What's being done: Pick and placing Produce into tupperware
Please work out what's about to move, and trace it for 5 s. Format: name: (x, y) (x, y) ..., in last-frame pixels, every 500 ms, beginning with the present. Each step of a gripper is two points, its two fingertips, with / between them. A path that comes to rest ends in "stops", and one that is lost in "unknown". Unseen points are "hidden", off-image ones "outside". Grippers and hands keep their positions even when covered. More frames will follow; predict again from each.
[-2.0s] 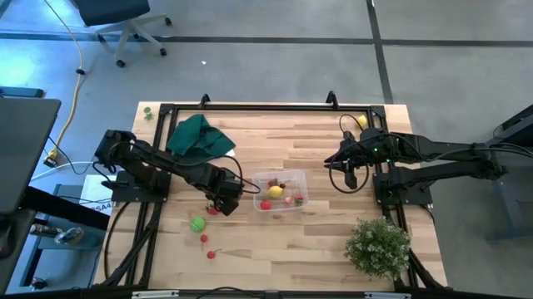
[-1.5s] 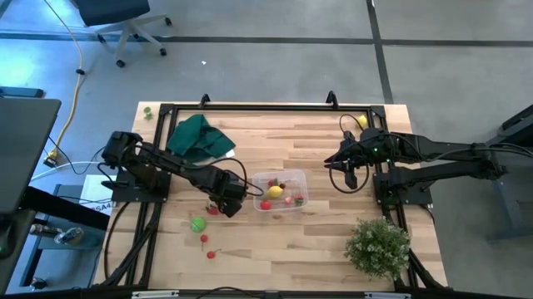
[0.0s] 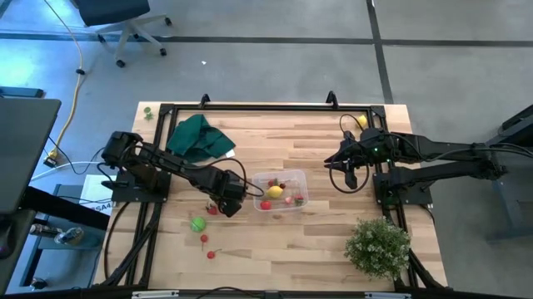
robot's left gripper: (220, 192)/(227, 202) (219, 193)/(227, 202) (218, 190)/(225, 200) (219, 189)/(226, 199) (221, 176)/(229, 186) (237, 152)/(244, 164) (262, 158)/(266, 170) (274, 175)/(276, 189) (276, 185)/(278, 198) stops

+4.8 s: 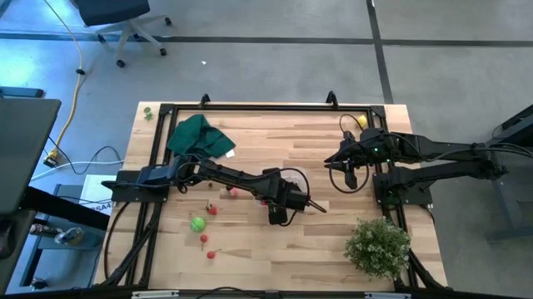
robot's left gripper: (276, 189)/(278, 202) (276, 188)/(278, 203) (275, 188)/(277, 204) (275, 181)/(277, 197) (266, 161)/(269, 179) (237, 153)/(241, 166) (211, 168)/(216, 179) (207, 171)/(210, 183) (211, 176)/(214, 187) (208, 178)/(211, 189) (210, 181)/(211, 189)

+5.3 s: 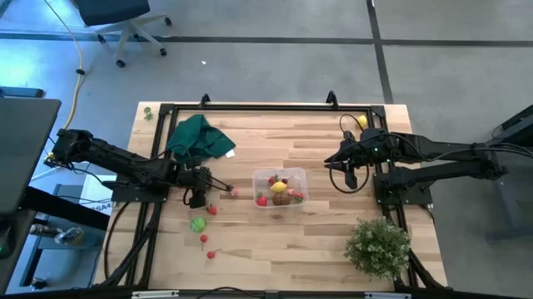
robot's left gripper: (210, 182)/(210, 188) (212, 184)/(213, 189) (211, 187)/(211, 192) (211, 189)/(211, 191) (212, 188)/(212, 192) (221, 186)/(222, 189) (232, 181)/(232, 184) (232, 180)/(232, 183) (232, 180)/(232, 183) (236, 179)/(236, 182) (256, 180)/(255, 184)

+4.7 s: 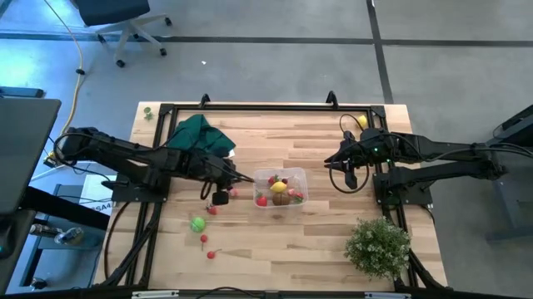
robot's left gripper: (242, 178)/(242, 181) (259, 182)/(258, 185) (272, 191)/(271, 194) (280, 196)/(279, 199) (280, 193)/(279, 196) (280, 193)/(279, 196) (280, 193)/(279, 196) (275, 193)/(274, 196) (273, 192)/(272, 195) (274, 188)/(271, 196) (264, 181)/(261, 190)

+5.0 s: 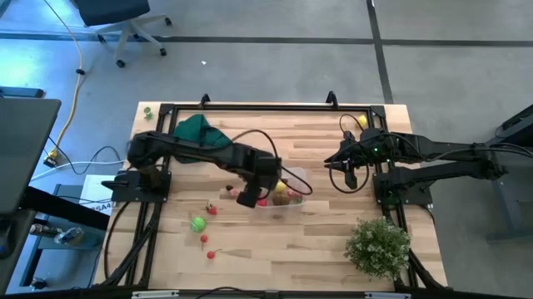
robot's left gripper: (264, 181)/(261, 190) (235, 162)/(236, 172) (223, 178)/(225, 186) (226, 178)/(226, 186) (228, 179)/(228, 188) (229, 181)/(229, 190) stops

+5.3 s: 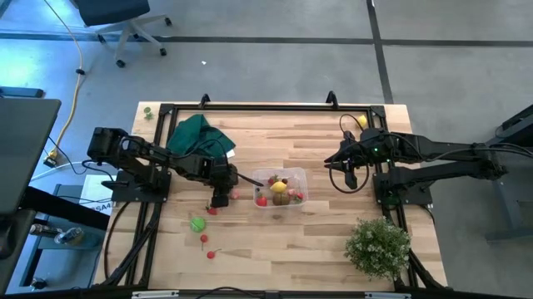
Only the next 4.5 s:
robot's left gripper: (231, 184)/(231, 189) (231, 184)/(231, 188) (231, 184)/(231, 188) (239, 169)/(239, 173) (267, 160)/(267, 165) (272, 189)/(271, 193) (269, 192)/(267, 196) (267, 194)/(266, 198) (268, 192)/(266, 199) (265, 185)/(263, 191)

